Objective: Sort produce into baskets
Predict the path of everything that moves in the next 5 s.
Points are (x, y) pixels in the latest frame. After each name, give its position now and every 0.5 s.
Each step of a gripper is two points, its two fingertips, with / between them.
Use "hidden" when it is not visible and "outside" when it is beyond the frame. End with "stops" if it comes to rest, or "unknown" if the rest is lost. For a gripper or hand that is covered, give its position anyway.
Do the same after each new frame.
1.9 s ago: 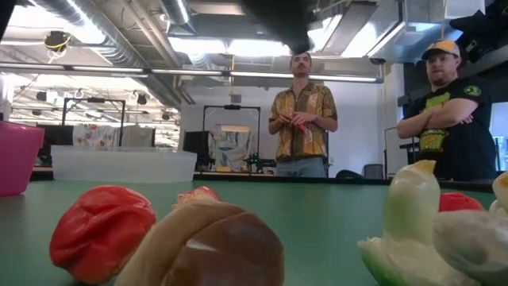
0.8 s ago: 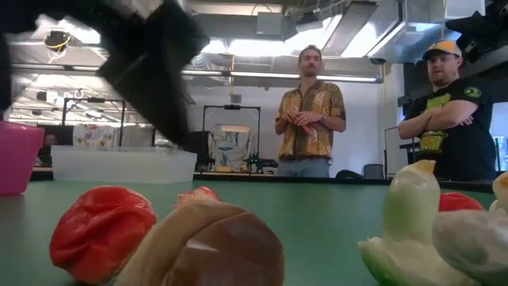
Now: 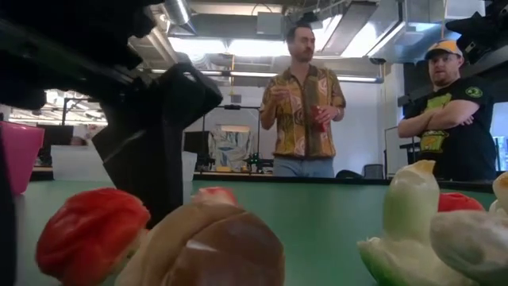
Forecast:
red toy produce: (94, 237) (100, 237) (132, 179) (193, 24) hidden hidden (155, 168) (158, 170) (164, 172) stops
pink and red toy produce: (214, 204) (220, 204) (223, 204) stops
robot's left gripper: (169, 253)/outside (169, 256)/outside (181, 203)/(123, 205) (200, 41)/(196, 37) (142, 88)/(147, 89) (141, 131)/(147, 133) (148, 140)/(154, 139) (151, 141)/(161, 135) (185, 103)/(184, 73) (191, 126)/(205, 77) (199, 151)/(248, 117)

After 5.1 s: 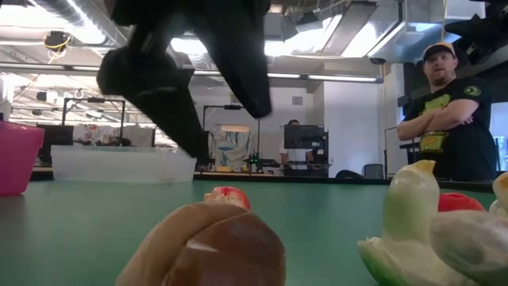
pink and red toy produce: (227, 204) (227, 204) (227, 204) (194, 208) (175, 121) hidden (157, 113) (143, 142) (144, 149) hidden hidden
robot's left gripper: (200, 156)/(259, 120) (181, 206)/(274, 159) (204, 256)/(297, 227) (184, 248)/(224, 242) (204, 143)/(219, 132) (194, 43)/(199, 41) (160, 97)/(164, 97) (143, 140)/(147, 141) (138, 137)/(146, 142) (178, 81)/(186, 76) (224, 24)/outside

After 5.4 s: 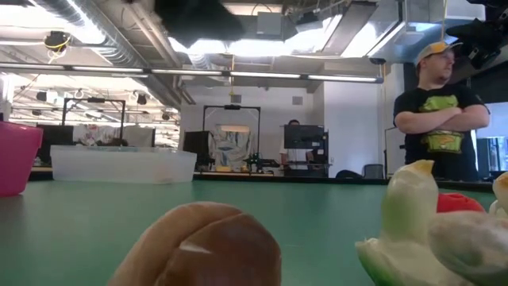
brown toy produce: (200, 251) (200, 251) (200, 251) (199, 251) (196, 251) (212, 233) hidden hidden hidden (140, 141) hidden
robot's left gripper: (243, 33)/outside (231, 27)/outside (263, 109)/(140, 32) (267, 211)/(115, 193) (256, 283)/outside outside (265, 125)/(254, 111) (197, 72)/(198, 71) (142, 103)/(146, 105) (136, 131)/(146, 134) (209, 82)/(211, 64)

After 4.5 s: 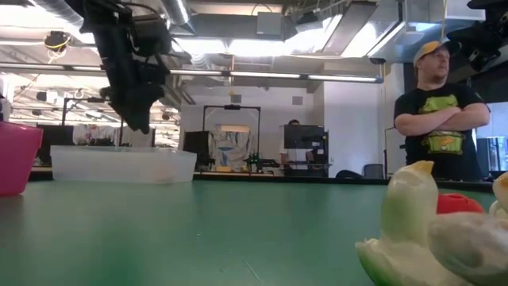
grey-green toy produce: hidden hidden hidden hidden hidden hidden hidden (456, 207) (467, 202) (467, 202) (454, 203)
robot's left gripper: (136, 131)/(146, 134) (209, 82)/(211, 64) (256, 34)/outside (375, 59)/(392, 18) (467, 101)/outside (502, 161)/outside outside (472, 207)/outside (489, 144)/outside (492, 156)/outside (494, 202)/outside
robot's right gripper: (477, 7)/(455, 38) (474, 9)/(452, 39) (469, 11)/(450, 40) (468, 11)/(449, 40) (468, 12)/(449, 40) (468, 14)/(449, 42) (470, 14)/(450, 43) (471, 13)/(451, 42) stops

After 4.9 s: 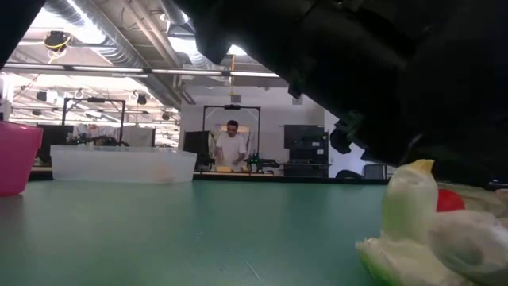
white and orange toy produce: (502, 204) hidden hidden (444, 83) (302, 39) hidden hidden hidden hidden hidden hidden
grey-green toy produce: (467, 202) (402, 207) stops
robot's left gripper: (493, 185)/outside (499, 226)/outside (504, 215)/outside (426, 101)/(445, 94) (300, 52)/(305, 46) (185, 86)/(190, 86) (142, 128)/(150, 130) (157, 133)/(168, 130) (221, 66)/(216, 39) (296, 87)/(296, 58) (379, 138)/(401, 122)

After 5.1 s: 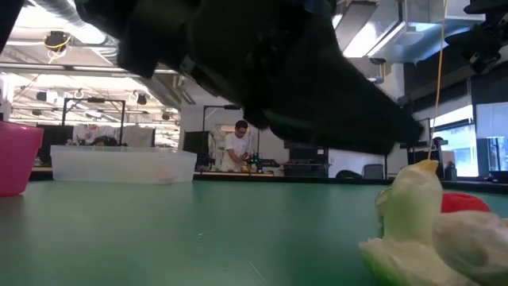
grey-green toy produce: (402, 207) (402, 207) (402, 207) (395, 207) (319, 87) hidden hidden hidden (154, 165) (151, 170) (151, 172)
robot's left gripper: (393, 151)/(420, 138) (413, 185)/(451, 181) (415, 226)/(456, 233) (411, 221)/(435, 222) (344, 83)/(352, 69) (245, 54)/(249, 50) (183, 70)/(188, 68) (153, 113)/(160, 113) (152, 118)/(163, 117) (156, 117)/(167, 116) (194, 67)/(190, 44)

